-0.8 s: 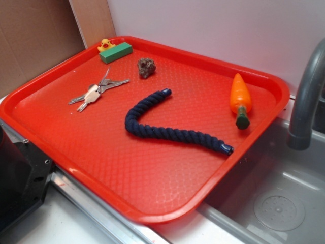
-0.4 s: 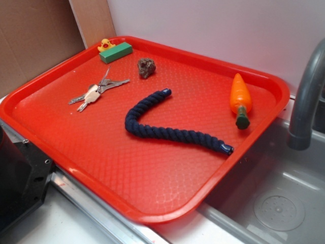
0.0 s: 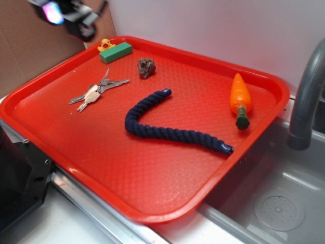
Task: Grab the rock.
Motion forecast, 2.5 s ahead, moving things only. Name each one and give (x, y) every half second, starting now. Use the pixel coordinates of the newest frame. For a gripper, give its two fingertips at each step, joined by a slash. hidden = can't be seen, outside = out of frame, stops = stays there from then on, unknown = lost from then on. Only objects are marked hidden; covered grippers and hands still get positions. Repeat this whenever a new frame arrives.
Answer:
brown rock: (146, 68) (146, 68) (145, 67) (136, 67) (90, 18) hidden
robot's right gripper: (57, 25)/(83, 37) (114, 44)/(135, 57) (137, 58)/(156, 72) (145, 61)/(159, 71) (98, 15)/(114, 22) outside

